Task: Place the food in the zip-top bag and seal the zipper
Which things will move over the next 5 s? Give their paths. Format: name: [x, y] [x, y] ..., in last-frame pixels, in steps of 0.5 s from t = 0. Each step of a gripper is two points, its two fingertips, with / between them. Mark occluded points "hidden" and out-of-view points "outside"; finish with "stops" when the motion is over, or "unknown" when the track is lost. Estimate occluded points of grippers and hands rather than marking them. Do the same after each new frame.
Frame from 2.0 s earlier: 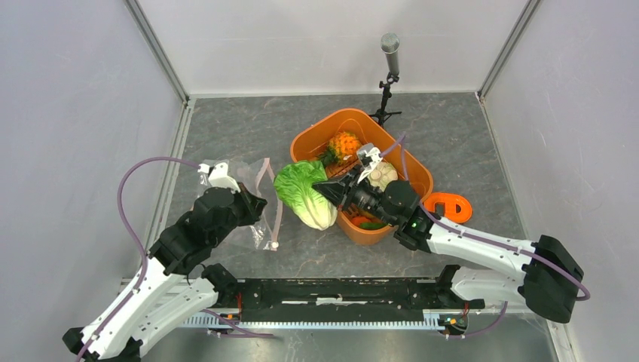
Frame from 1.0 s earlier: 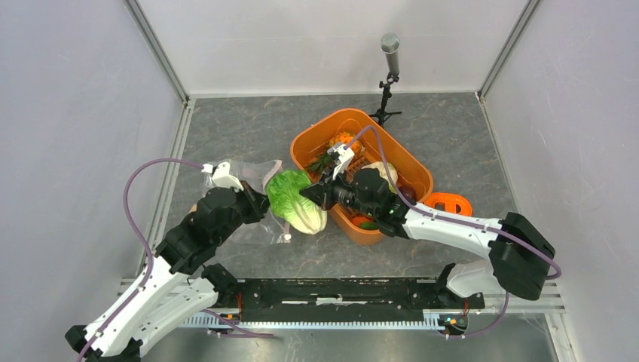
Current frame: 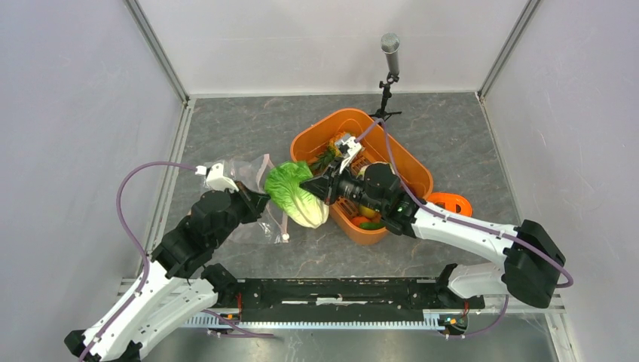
green napa cabbage: [296, 193] [290, 189] [288, 189] [289, 192] [298, 201] [298, 195] [300, 189] [302, 183] [302, 179] [302, 175] [302, 173]
clear zip-top bag: [248, 201] [250, 200] [252, 206] [254, 216] [248, 217] [247, 208] [250, 203] [250, 200] [249, 200] [247, 200] [254, 202]
robot's left gripper: [268, 196]/[268, 196] [271, 191]/[271, 191] [277, 191]/[277, 191] [278, 188]/[278, 188] [285, 187]/[285, 187] [280, 190]/[280, 190] [281, 190]/[281, 190] [280, 193]/[280, 193] [279, 192]/[279, 192] [275, 191]/[275, 191] [280, 194]/[280, 194]
robot's right gripper: [302, 182]/[302, 182] [304, 172]/[304, 172] [294, 179]/[294, 179] [293, 184]/[293, 184] [300, 191]/[300, 191] [300, 183]/[300, 183] [304, 179]/[304, 179] [305, 172]/[305, 172] stops

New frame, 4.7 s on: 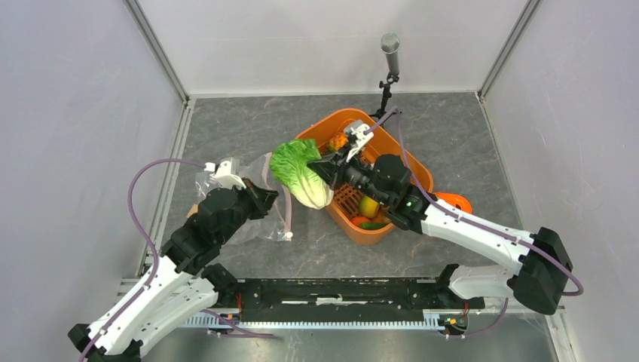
green napa cabbage: [302, 173] [302, 173] [302, 173] [302, 176] [304, 184] [305, 192] [311, 209] [313, 218] [313, 226] [310, 234] [304, 231]
clear zip-top bag: [247, 200] [259, 203] [272, 206] [276, 210] [263, 215] [266, 218] [269, 232] [266, 242] [263, 250] [259, 258] [257, 262]
robot's left gripper: [276, 192]/[276, 192] [286, 194]/[286, 194] [292, 186]/[292, 186] [295, 182]/[295, 182] [292, 180]/[292, 180] [290, 185]/[290, 185] [291, 191]/[291, 191] [297, 191]/[297, 191] [310, 199]/[310, 199] [298, 208]/[298, 208] [297, 214]/[297, 214]
robot's right gripper: [310, 162]/[310, 162] [305, 172]/[305, 172] [308, 167]/[308, 167] [306, 171]/[306, 171] [313, 176]/[313, 176] [308, 181]/[308, 181] [309, 197]/[309, 197] [306, 205]/[306, 205] [312, 212]/[312, 212] [306, 223]/[306, 218] [297, 234]/[301, 213]

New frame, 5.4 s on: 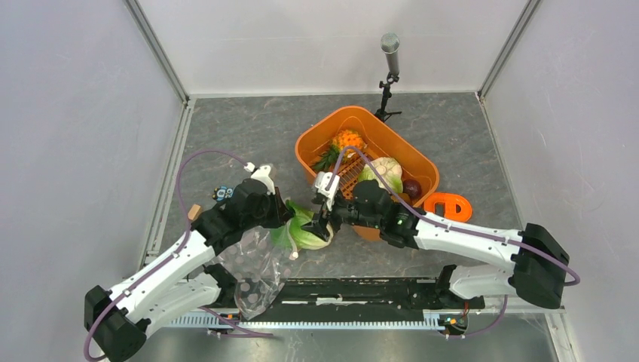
green napa cabbage: [302, 227] [297, 227] [293, 226] [293, 220] [291, 221] [292, 222] [296, 217] [294, 218] [298, 216] [300, 207] [303, 196]
clear zip-top bag: [256, 263] [257, 263] [256, 263] [256, 260] [252, 252] [256, 247] [259, 236] [259, 237] [264, 234] [260, 202] [260, 174]
robot's left gripper: [291, 214]/[291, 214] [285, 216]/[285, 216] [282, 217]/[282, 217] [286, 213]/[286, 213] [295, 203]/[295, 203] [302, 202]/[302, 202] [306, 199]/[306, 199] [300, 196]/[300, 196] [312, 194]/[312, 194] stops
robot's right gripper: [301, 227]/[310, 203] [312, 248]/[322, 221] [315, 240]/[317, 220] [315, 236]/[315, 227] [315, 237]/[314, 225] [319, 241]/[317, 228] [323, 234]/[320, 222] [321, 237]/[318, 225] [323, 237]/[321, 225] [315, 223]/[317, 210] [309, 212]/[313, 203]

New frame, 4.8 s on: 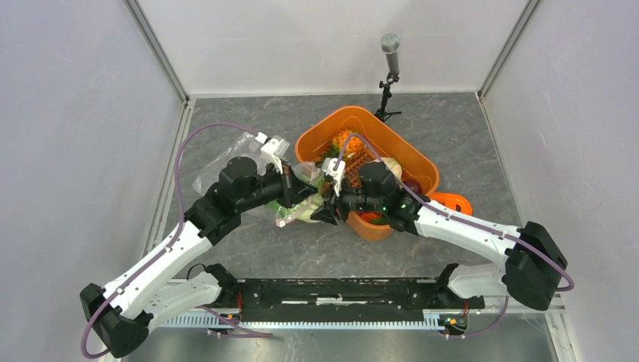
green napa cabbage: [302, 200] [301, 184] [299, 166] [302, 156] [292, 152] [292, 172] [292, 188] [294, 210] [294, 223] stops
clear zip-top bag: [258, 180] [260, 158] [260, 133] [263, 128] [256, 142] [248, 169] [254, 193] [266, 228] [269, 241] stops
robot's left gripper: [317, 190]/[317, 190] [302, 192]/[302, 192] [305, 195]/[305, 195] [308, 193]/[308, 193] [315, 188]/[315, 188] [301, 177]/[301, 177] [316, 184]/[316, 184] [323, 186]/[323, 186] [326, 193]/[326, 193] [326, 191]/[326, 191] [322, 198]/[322, 198]
robot's right gripper: [311, 214]/[315, 203] [307, 198]/[311, 193] [303, 193]/[308, 187] [308, 185]/[314, 177] [298, 181]/[306, 171] [304, 200]/[309, 187] [307, 198]/[311, 185] [314, 214]/[314, 202] [314, 223]/[310, 215] [313, 218]/[307, 212] [314, 225]/[309, 217]

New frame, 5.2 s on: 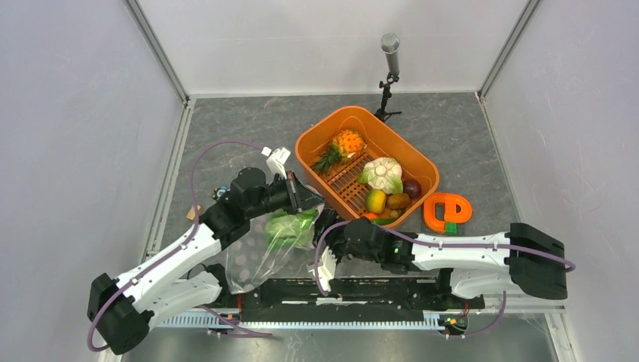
green napa cabbage: [294, 227] [299, 226] [292, 221] [281, 218] [269, 215] [265, 215] [258, 212] [264, 204] [276, 193] [248, 208] [246, 201]
clear zip-top bag: [271, 243] [278, 235] [272, 229] [261, 225] [249, 222] [242, 220] [236, 216] [246, 203] [265, 182] [258, 184] [252, 185]
robot's left gripper: [324, 199]/[324, 199] [314, 195]/[314, 195] [302, 196]/[302, 196] [286, 197]/[286, 197] [269, 196]/[269, 196] [265, 196]/[265, 196] [265, 195]/[265, 195] [263, 193]/[263, 193] [261, 169]/[261, 169] [233, 157]/[233, 157] [241, 166]/[241, 166]
robot's right gripper: [319, 229]/[309, 214] [323, 229]/[316, 205] [315, 225]/[322, 198] [313, 223]/[320, 213] [304, 228]/[312, 222] [296, 211]/[302, 208] [280, 213]/[284, 210] [286, 210]/[286, 210] [293, 161]/[293, 161] [298, 165]/[298, 165] [279, 180]/[279, 180]

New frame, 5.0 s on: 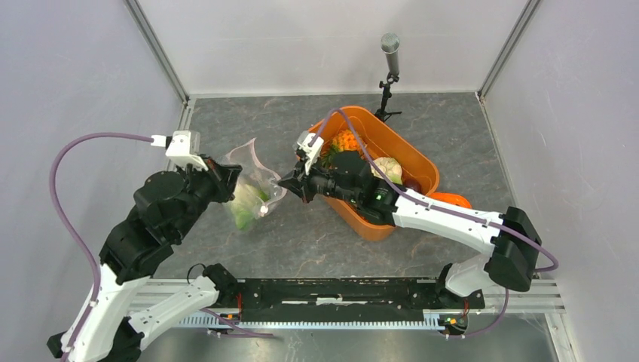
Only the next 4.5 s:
green napa cabbage: [246, 201] [256, 227] stops
clear zip-top bag: [252, 185] [271, 201] stops
white cauliflower: [382, 175] [382, 175] [382, 175] [382, 175] [380, 176] [378, 176] [376, 179] [373, 177] [374, 175] [364, 156]
robot's left gripper: [241, 166]/[241, 166] [269, 187]/[269, 187] [267, 181]/[267, 181] [269, 181]/[269, 181] stops
robot's right gripper: [280, 180]/[280, 180] [301, 197]/[318, 177] [335, 153]/[363, 138] [376, 157]/[405, 154] [372, 166]/[399, 166] [380, 166]/[385, 165] [365, 163]/[387, 160] [363, 171]/[390, 168] [370, 170]/[382, 168] [366, 152]/[379, 147]

